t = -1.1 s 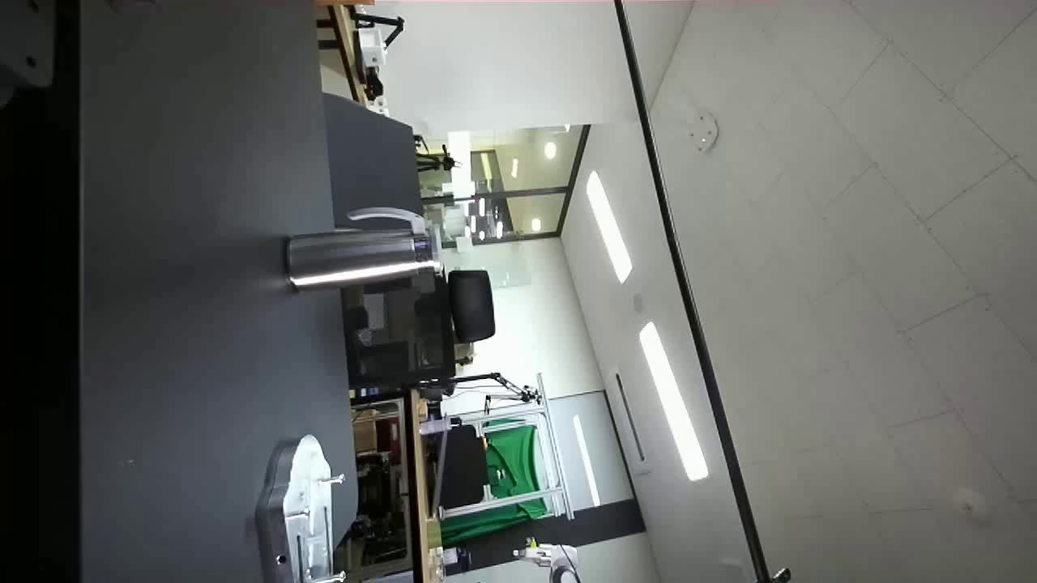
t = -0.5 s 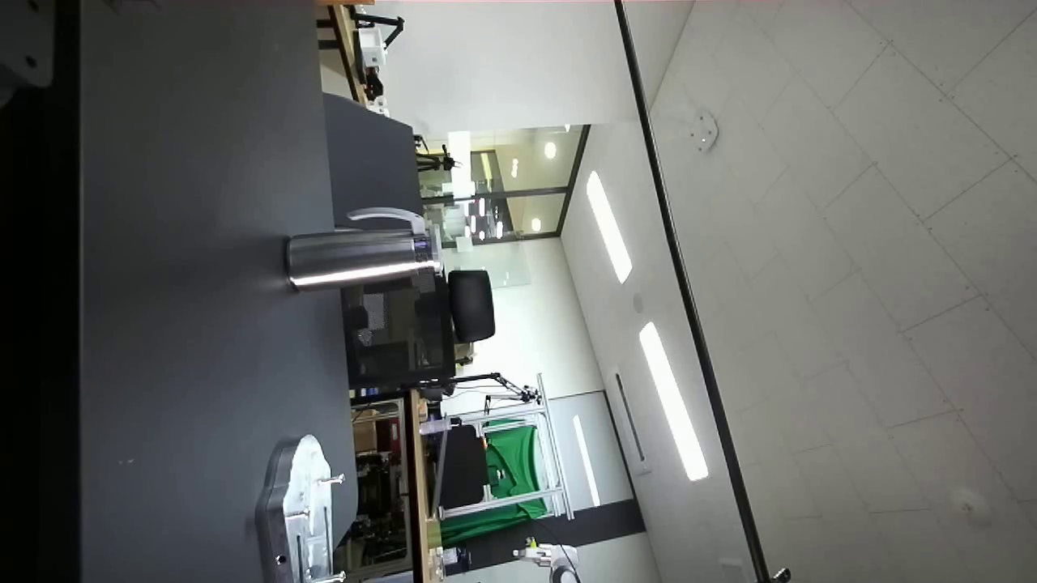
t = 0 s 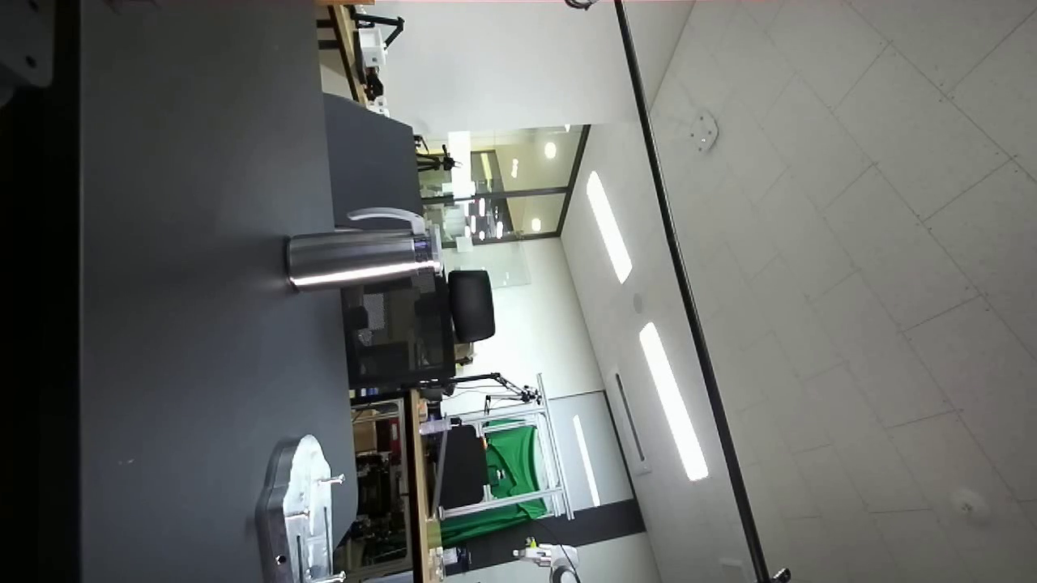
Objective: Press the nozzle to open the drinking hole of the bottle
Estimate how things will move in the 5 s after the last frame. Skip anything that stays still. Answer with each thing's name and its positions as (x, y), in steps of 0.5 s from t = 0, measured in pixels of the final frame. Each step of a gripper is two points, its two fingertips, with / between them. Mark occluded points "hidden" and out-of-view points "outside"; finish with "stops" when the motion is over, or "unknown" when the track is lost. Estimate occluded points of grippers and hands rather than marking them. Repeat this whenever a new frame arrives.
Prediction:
black robot gripper: outside (479, 31)/(474, 71) (491, 160)/(493, 180) (480, 221)/(480, 226) (463, 234)/(463, 239) (459, 238)/(459, 242) (461, 241)/(462, 246) (460, 244)/(462, 249) (457, 247)/(458, 252) (453, 251)/(454, 256) (449, 253)/(450, 258)

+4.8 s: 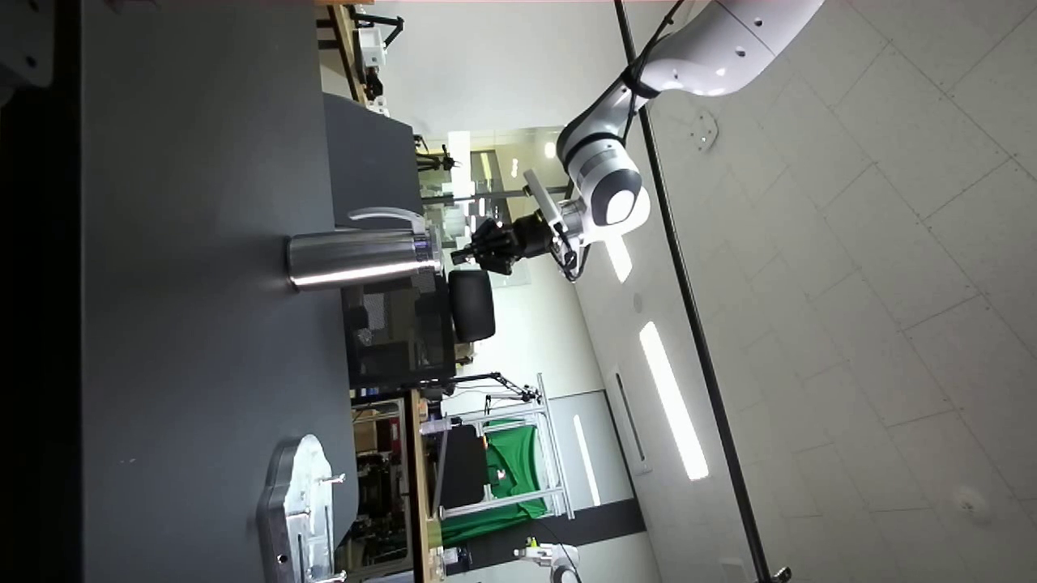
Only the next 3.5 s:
black robot gripper: (450, 253)/(452, 258) (446, 254)/(448, 259) (443, 257)/(445, 262) (443, 264)/(445, 269) (448, 262)/(448, 266) (457, 256)/(457, 262) (469, 257)/(473, 274) (476, 256)/(483, 285)

